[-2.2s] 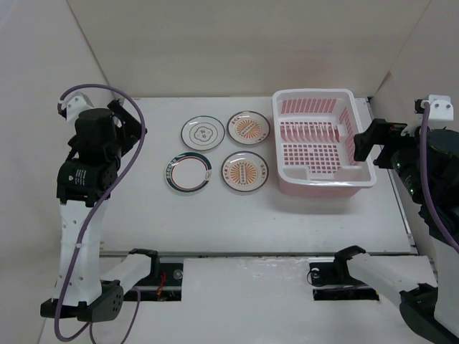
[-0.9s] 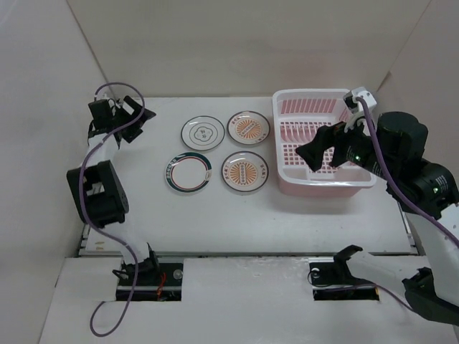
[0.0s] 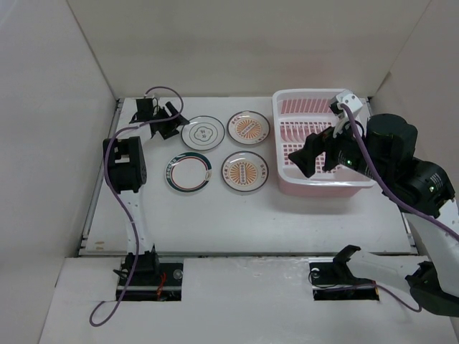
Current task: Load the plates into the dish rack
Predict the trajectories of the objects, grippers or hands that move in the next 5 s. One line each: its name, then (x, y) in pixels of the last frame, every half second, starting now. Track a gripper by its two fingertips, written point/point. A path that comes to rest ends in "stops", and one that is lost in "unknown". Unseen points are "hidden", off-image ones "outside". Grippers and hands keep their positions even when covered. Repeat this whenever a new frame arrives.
white plate with black line pattern: (203, 133) (203, 132) (203, 132) (198, 126) (187, 116) (190, 118) (197, 123) (195, 130) (200, 128) hidden (294, 105)
robot's left gripper: (179, 131)/(188, 123) (180, 131)/(186, 126) (182, 133)/(185, 130) (184, 134)/(185, 133) (166, 114)/(167, 114) (171, 123)/(171, 122) (175, 125)/(175, 124) (171, 125)/(174, 119) (150, 119)/(166, 97) (161, 156)/(181, 139) (158, 155)/(179, 139)
robot's right gripper: (289, 153)/(313, 137) (289, 153)/(314, 137) (289, 154)/(313, 138) (289, 156)/(314, 140) (254, 163)/(275, 144) (215, 156)/(228, 131) (205, 144)/(212, 131) (201, 145)/(202, 144) (230, 116)/(231, 114) (304, 92)/(306, 92) (291, 117)/(292, 117)

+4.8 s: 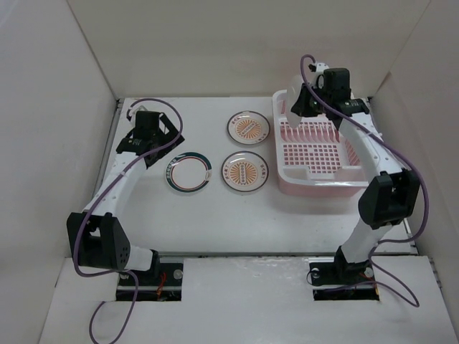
white plate with black line pattern: (295, 102) (294, 110) (293, 116) (289, 121) (288, 121) (288, 121) (288, 121) (288, 121) (288, 121) hidden hidden
plate with green and red rim: (189, 172) (189, 172) (189, 172) (189, 172) (189, 172) (189, 172) (189, 172) (189, 172) (189, 172) (178, 155) (165, 134)
robot's left gripper: (159, 155)/(180, 140) (156, 154)/(178, 139) (154, 153)/(176, 138) (152, 153)/(173, 137) (147, 159)/(168, 143) (149, 186)/(167, 169) (169, 190)/(183, 172) (173, 187)/(177, 178) (170, 187)/(172, 183) (169, 184)/(170, 182) (147, 144)/(148, 143)
robot's right gripper: (293, 109)/(294, 109) (290, 122)/(292, 122) (292, 121)/(293, 121) (289, 126)/(293, 126) (282, 125)/(302, 125) (287, 101)/(312, 98) (272, 107)/(292, 95) (272, 104)/(292, 90) (271, 101)/(290, 85) (271, 100)/(291, 85) (224, 147)/(240, 123)

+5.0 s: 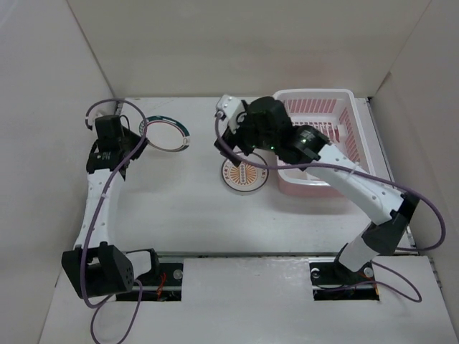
plate with green and red rim: (164, 133) (183, 143) (185, 139) (184, 140) hidden (328, 65) (311, 100) (304, 116) (303, 119) stops
robot's left gripper: (147, 142)/(147, 141) (163, 150)/(163, 149) (166, 145)/(167, 144) (166, 140)/(166, 138) (157, 135)/(170, 114) (164, 146)/(180, 130) (162, 142)/(180, 128) (162, 143)/(181, 129) (162, 143)/(180, 129) (161, 143)/(180, 129) (184, 159)/(200, 145)
robot's right gripper: (221, 151)/(236, 126) (192, 167)/(199, 140) (194, 156)/(198, 143) (192, 152)/(193, 150) (221, 123)/(222, 122) (322, 76)/(323, 76) (306, 109)/(307, 109) (303, 119)/(304, 119) (303, 123)/(304, 123) (295, 119)/(315, 119) (304, 86)/(328, 84)

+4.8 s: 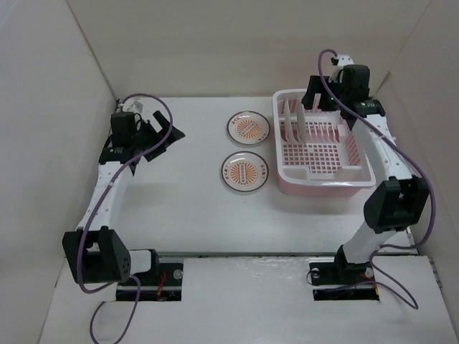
plate with orange sunburst: (245, 171) (245, 171) (245, 171) (242, 171) (239, 170) (225, 154) (209, 139) (206, 140) (208, 138) (292, 90) (327, 87)
robot's left gripper: (166, 148)/(184, 134) (201, 170)/(215, 157) (218, 166)/(228, 158) (225, 165)/(231, 160) (226, 166)/(226, 166) (199, 140)/(200, 139) (189, 138)/(190, 137) (186, 137)/(187, 136) (176, 145)/(190, 125) (166, 148)/(182, 130) (164, 153)/(182, 137)
robot's right gripper: (302, 101)/(325, 101) (291, 89)/(313, 80) (283, 94)/(305, 81) (285, 92)/(308, 78) (281, 94)/(303, 78) (238, 149)/(255, 125) (219, 163)/(230, 139) (216, 158)/(220, 147) (213, 155)/(214, 153) (284, 96)/(285, 95) (325, 99)/(326, 98)

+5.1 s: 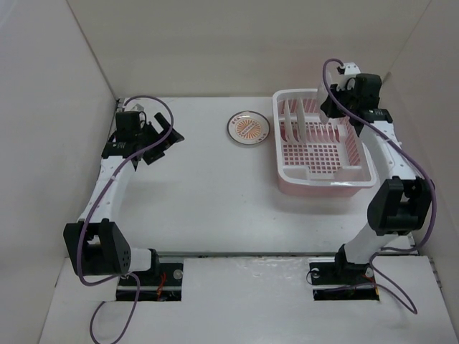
plate with orange sunburst: (324, 97) (318, 112) (315, 118) stops
plate with orange sunburst: (248, 128) (248, 128) (248, 128) (248, 128) (248, 128) (248, 128) (248, 128) (249, 127) (250, 126) (217, 128) (208, 137)
robot's left gripper: (164, 153)/(182, 138) (164, 152)/(183, 138) (164, 153)/(183, 138) (165, 152)/(183, 137) (191, 157)/(207, 144) (215, 145)/(228, 132) (225, 132)/(236, 120) (229, 129)/(234, 123) (232, 128)/(232, 128) (193, 128)/(194, 128) (189, 131)/(190, 130)
robot's right gripper: (321, 106)/(323, 106) (317, 118)/(318, 117) (315, 124)/(316, 124) (309, 122)/(323, 122) (327, 90)/(353, 91) (301, 97)/(326, 90) (301, 99)/(326, 91) (301, 98)/(327, 89) (281, 106)/(305, 93) (238, 137)/(258, 116) (218, 159)/(230, 135)

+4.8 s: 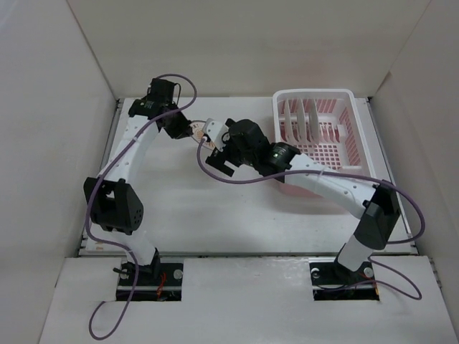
plate with orange sunburst: (209, 136) (207, 137) (209, 136) (268, 98) (331, 80) (339, 101) (331, 115) (328, 120) stops
robot's left gripper: (190, 133)/(191, 133) (190, 129)/(190, 128) (185, 134)/(192, 126) (173, 133)/(190, 116) (172, 148)/(191, 132) (172, 147)/(191, 133) (172, 148)/(192, 135) (172, 147)/(192, 133) (172, 147)/(192, 133) (171, 146)/(192, 133) (151, 125)/(175, 112)
robot's right gripper: (219, 161)/(232, 137) (217, 154)/(229, 132) (217, 150)/(218, 148) (251, 115)/(254, 113) (331, 96)/(333, 95) (335, 110)/(337, 110) (327, 121)/(329, 121) (326, 124)/(328, 124) (322, 122)/(334, 123) (332, 95)/(358, 97) (334, 105)/(364, 107)

